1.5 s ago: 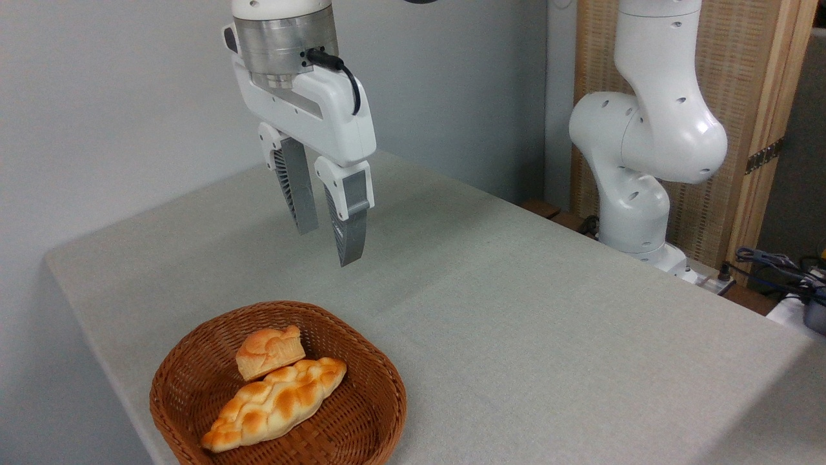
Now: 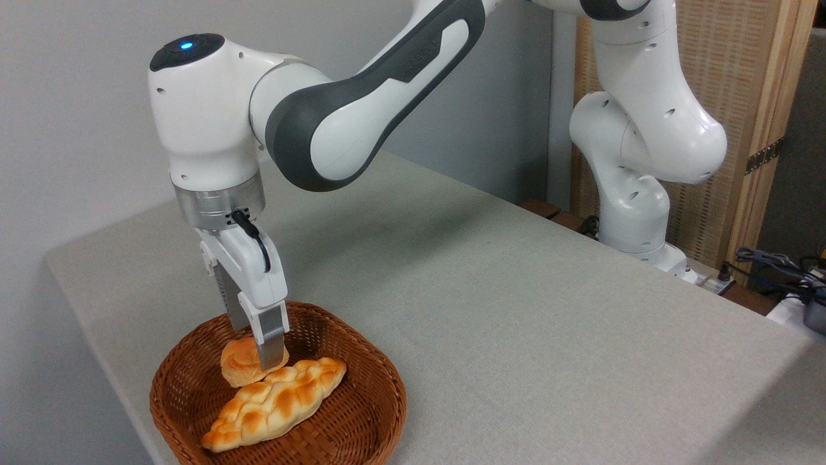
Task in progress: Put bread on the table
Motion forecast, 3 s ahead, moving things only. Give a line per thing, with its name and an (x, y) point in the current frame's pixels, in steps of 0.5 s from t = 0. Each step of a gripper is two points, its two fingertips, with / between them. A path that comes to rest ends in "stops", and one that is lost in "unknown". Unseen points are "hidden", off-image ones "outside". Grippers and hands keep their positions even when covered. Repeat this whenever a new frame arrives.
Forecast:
small round bread roll: (254, 359) (253, 339) (283, 306) (363, 254) (383, 289) (410, 311) (410, 311)
white robot gripper with gray fingers: (248, 341)/(272, 367) (250, 320)/(271, 340) (283, 289)/(299, 305) (360, 242)/(373, 258) (361, 244)/(377, 269) (311, 209)/(345, 243) (297, 194)/(341, 225)

